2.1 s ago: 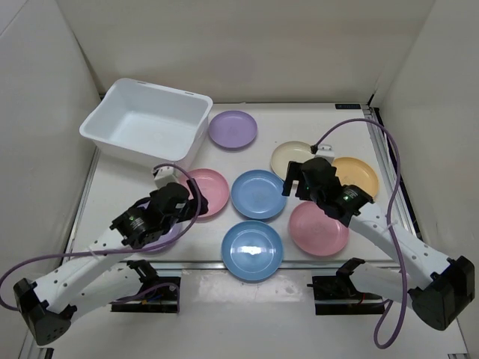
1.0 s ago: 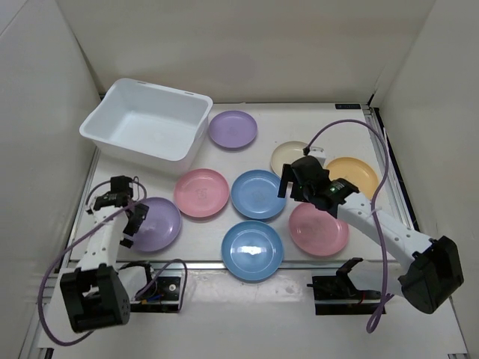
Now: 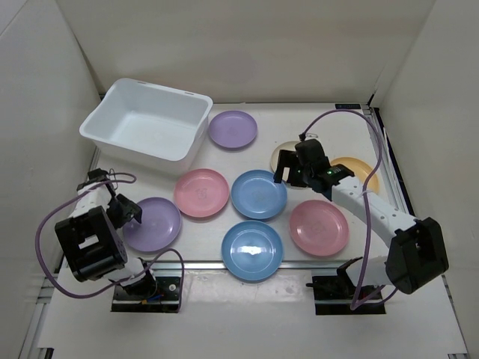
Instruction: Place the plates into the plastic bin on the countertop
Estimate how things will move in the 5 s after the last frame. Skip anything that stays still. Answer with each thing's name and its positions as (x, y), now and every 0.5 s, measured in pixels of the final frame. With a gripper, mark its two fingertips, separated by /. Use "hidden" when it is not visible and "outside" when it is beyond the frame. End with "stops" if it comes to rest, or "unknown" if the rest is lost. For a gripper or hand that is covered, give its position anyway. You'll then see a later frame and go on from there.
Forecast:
purple plate: (152, 224) (153, 220) (138, 206) (87, 152) (129, 105) (146, 101) (164, 110) (160, 134) (156, 139) stops
orange plate: (351, 180) (351, 180) (351, 180) (351, 180) (351, 180) (351, 180) (351, 180) (351, 180) (351, 180) (352, 177) (343, 162)
cream plate: (296, 162) (296, 162) (296, 162) (296, 162) (296, 162) (296, 162) (296, 162) (296, 162) (296, 162) (294, 161) (288, 157)
robot's left gripper: (121, 241)/(138, 223) (131, 239)/(133, 236) (118, 229)/(118, 229) (64, 181)/(65, 181) (105, 124)/(106, 123) (128, 115)/(129, 115) (147, 126)/(147, 125) (141, 146)/(148, 138) (142, 144)/(156, 128) (166, 125)/(185, 113) (216, 119)/(239, 117)
robot's right gripper: (275, 176)/(299, 179) (277, 172)/(300, 177) (274, 169)/(297, 174) (275, 166)/(298, 171) (281, 154)/(304, 159) (335, 150)/(355, 165) (340, 157)/(358, 174) (346, 161)/(363, 179) (361, 184)/(374, 205) (358, 195)/(360, 199) (379, 176)/(379, 176)

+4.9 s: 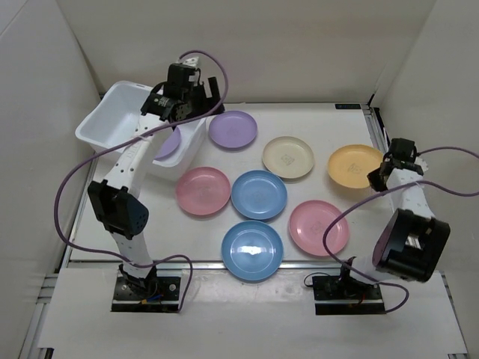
orange plate: (356, 166) (303, 149) (259, 139) (212, 132) (162, 117) (156, 124) (156, 134) stops
cream plate: (288, 157) (288, 157) (288, 157) (288, 157) (288, 157) (288, 157) (288, 157) (288, 157) (284, 155) (295, 133) (269, 140)
robot's left gripper: (199, 113)/(222, 108) (244, 129)/(264, 130) (255, 131)/(255, 131) (191, 134)/(192, 133) (142, 128)/(143, 126) (137, 132)/(139, 128) (130, 134)/(143, 116) (138, 131)/(153, 115) (196, 125)/(217, 119) (217, 118)/(239, 119) (241, 132)/(251, 134)
robot's right gripper: (373, 186)/(373, 186) (332, 152)/(332, 152) (303, 150)/(303, 150) (291, 137)/(313, 145) (325, 136)/(345, 150) (329, 152)/(348, 166) (317, 160)/(337, 172) (308, 162)/(325, 172) (306, 164)/(306, 164) (321, 141)/(321, 141) (298, 146)/(298, 146)

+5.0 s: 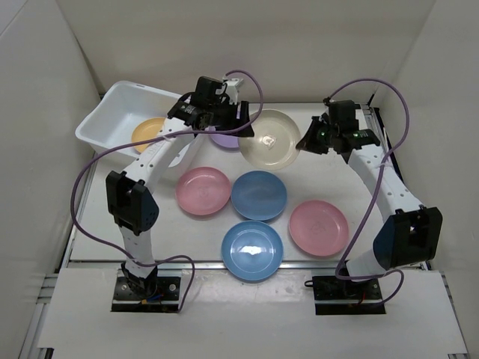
purple plate: (156, 139) (156, 139) (156, 139) (156, 139) (156, 139) (156, 139) (158, 139) (171, 141) (178, 142) stops
orange plate: (156, 137) (156, 137) (156, 137) (156, 137) (156, 137) (156, 137) (159, 137) (171, 139) (178, 141) stops
cream plate: (269, 140) (269, 138) (226, 124) (170, 118) (154, 127) (155, 134) (158, 136) (170, 138) (177, 139) stops
pink plate: (319, 228) (319, 228) (319, 228) (319, 228) (319, 228) (319, 228) (321, 214) (339, 169) (294, 148) (279, 140) (210, 121)
blue plate: (259, 195) (259, 195) (259, 195) (259, 195) (259, 195) (259, 195) (260, 196) (269, 198) stops
pink plate: (203, 191) (203, 191) (203, 191) (203, 191) (203, 191) (203, 191) (204, 192) (212, 201) (215, 205) stops
purple plate: (233, 129) (233, 129) hidden (233, 129) (233, 129) (233, 129) (236, 129) (250, 128) stops
white plastic bin: (145, 129) (145, 129) (145, 129) (145, 129) (145, 129) (145, 129) (149, 129) (168, 130) (176, 132) stops
robot's left gripper: (240, 132)/(253, 134) (242, 131)/(243, 131) (188, 122)/(189, 122) (138, 129)/(138, 129) (133, 138)/(134, 137) (128, 135)/(144, 119) (156, 130)/(174, 118) (232, 132)/(252, 132) (248, 126)/(268, 129) (256, 130)/(257, 130) (196, 119)/(198, 118)
robot's right gripper: (298, 146)/(298, 146) (296, 145)/(300, 146) (298, 146)/(320, 158) (349, 195)/(366, 217) (355, 218)/(366, 244) (345, 222)/(355, 246) (338, 230)/(340, 233) (361, 188)/(361, 188) (315, 165)/(315, 165) (303, 154)/(303, 154) (288, 145)/(307, 155)

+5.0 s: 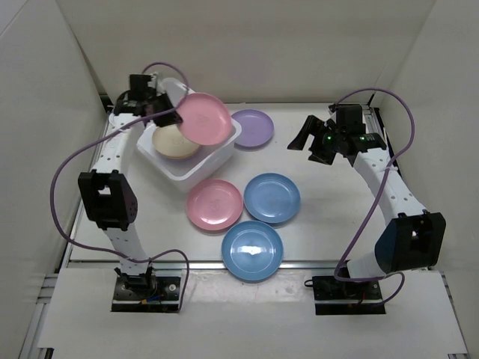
pink plate: (204, 119) (181, 134) (182, 135) stops
blue plate: (272, 198) (272, 198) (272, 198) (271, 194) (278, 168) (270, 159) (264, 154) (192, 106) (179, 130) (179, 134) (179, 135)
robot's left gripper: (182, 121)/(183, 120) (157, 135)/(163, 131) (152, 131)/(170, 119) (198, 120)/(220, 116) (225, 135)/(246, 137) (233, 138)/(250, 141) (239, 140)/(240, 140) (163, 108)/(163, 108) (155, 135)/(156, 135) (149, 129)/(169, 120) (142, 131)/(165, 122)
robot's right gripper: (289, 146)/(308, 157) (306, 175)/(327, 187) (295, 188)/(315, 198) (295, 200)/(295, 200) (309, 172)/(309, 172) (297, 164)/(297, 164) (288, 155)/(294, 157) (279, 142)/(299, 149) (295, 133)/(315, 143) (291, 148)/(311, 157) (275, 203)/(298, 205)

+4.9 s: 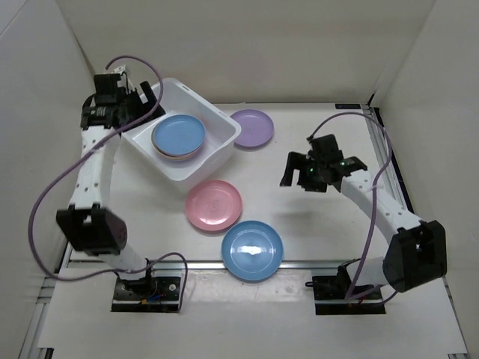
pink plate: (214, 205) (214, 205) (214, 205) (213, 207) (215, 207) (221, 188) (218, 137) (186, 129) stops
blue plate: (252, 251) (252, 251) (252, 251) (252, 251) (253, 251) (255, 251) (256, 251) (256, 251) (256, 251) (250, 247) (247, 214)
robot's left gripper: (142, 122)/(164, 112) (163, 200)/(185, 192) (170, 235)/(191, 223) (185, 231)/(197, 226) (191, 225)/(192, 224) (196, 207)/(196, 207) (188, 142)/(188, 142) (167, 140)/(167, 140) (152, 135)/(161, 127) (145, 132)/(163, 118) (138, 133)/(159, 119)
robot's right gripper: (281, 184)/(304, 188) (277, 216)/(301, 216) (279, 214)/(303, 214) (282, 212)/(307, 213) (283, 209)/(308, 210) (286, 205)/(312, 207) (286, 206)/(312, 207) (283, 208)/(308, 208) (271, 229)/(293, 226) (269, 237)/(278, 235) (274, 210)/(274, 210)

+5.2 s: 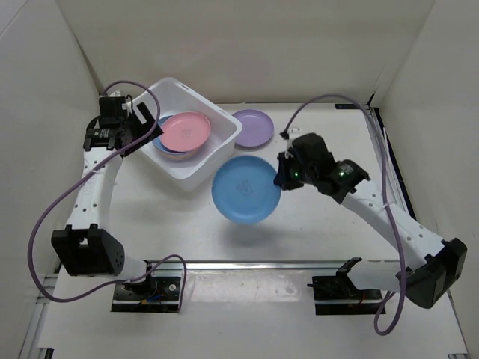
blue plate: (246, 189) (210, 111) (187, 121) (185, 123) (177, 132) stops
purple plate: (250, 128) (250, 128) (250, 128) (250, 128) (250, 128) (250, 128) (250, 128) (251, 126) (252, 102) (221, 91) (183, 118)
robot's left gripper: (139, 145)/(161, 131) (124, 154)/(147, 138) (128, 166)/(150, 150) (127, 170)/(150, 155) (129, 170)/(152, 155) (130, 164)/(153, 150) (130, 164)/(154, 151) (131, 165)/(154, 152) (130, 165)/(153, 152) (126, 166)/(150, 152) (129, 169)/(153, 156)
robot's right gripper: (275, 181)/(275, 181) (240, 106)/(240, 106) (209, 120)/(209, 120) (207, 120)/(215, 121) (195, 108)/(216, 108) (269, 87)/(291, 92) (261, 130)/(280, 134) (262, 131)/(268, 133) (283, 109)/(283, 109) (236, 82)/(236, 82) (208, 120)/(208, 120)

